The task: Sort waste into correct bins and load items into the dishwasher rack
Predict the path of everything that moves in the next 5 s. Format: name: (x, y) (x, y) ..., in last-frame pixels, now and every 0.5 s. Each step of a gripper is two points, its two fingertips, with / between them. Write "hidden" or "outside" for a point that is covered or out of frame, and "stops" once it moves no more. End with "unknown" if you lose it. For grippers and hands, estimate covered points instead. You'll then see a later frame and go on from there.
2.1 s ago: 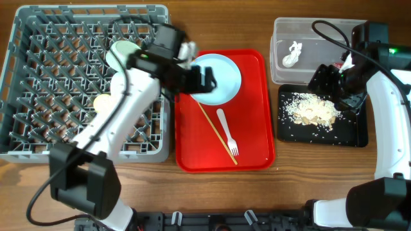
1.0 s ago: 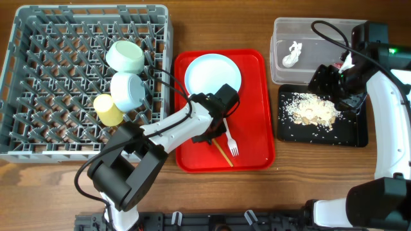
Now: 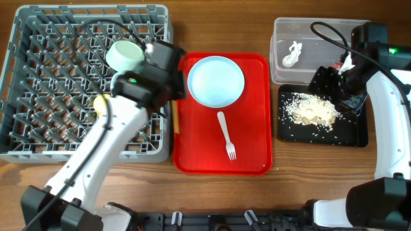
wooden chopstick: (173, 96) (145, 83) (157, 97) (160, 99) stops
white plastic fork: (227, 135) (227, 135) (227, 135) (227, 135) (227, 136) (228, 137) (229, 137) hidden hidden hidden (154, 59)
robot's left gripper: (171, 84)/(171, 84) (145, 76)/(146, 76) (142, 74)/(161, 74) (209, 109)/(230, 110) (224, 148)/(241, 147) (227, 149)/(232, 148) (226, 147)/(226, 147) (197, 111)/(197, 111) (150, 70)/(151, 70) (146, 77)/(166, 73) (220, 77)/(239, 86)

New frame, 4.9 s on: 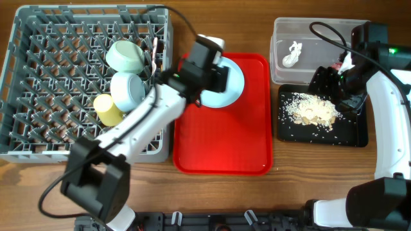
light blue plate: (216, 81) (214, 84) (211, 90) (211, 92) (199, 59) (179, 34) (162, 43) (161, 47) stops
robot's left gripper: (205, 68)/(226, 74) (227, 99)/(239, 106) (234, 106)/(237, 108) (235, 109)/(235, 109) (240, 73)/(240, 73) (175, 21)/(175, 21) (168, 32)/(168, 32) (141, 42)/(161, 31) (102, 90)/(132, 74) (102, 98)/(134, 86) (103, 112)/(137, 106)
robot's right gripper: (308, 93)/(336, 106) (308, 93)/(336, 106) (308, 93)/(336, 106) (308, 93)/(336, 106) (308, 93)/(336, 107) (308, 93)/(336, 107) (308, 93)/(336, 107) (307, 89)/(335, 103) (274, 62)/(305, 66) (284, 74)/(317, 79) (300, 107)/(336, 111)

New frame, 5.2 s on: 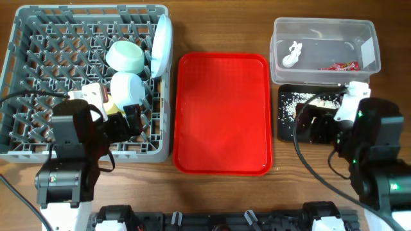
robot's left gripper: (104, 113)/(138, 107) (108, 114)/(141, 107) (111, 116)/(143, 108) (112, 116)/(144, 108) (112, 116)/(144, 108) (109, 116)/(142, 108) (102, 110)/(136, 106) (110, 112)/(147, 118) (122, 119)/(157, 128) stops
robot's right gripper: (298, 105)/(334, 110) (296, 95)/(333, 96) (294, 114)/(336, 106) (280, 124)/(315, 114) stops

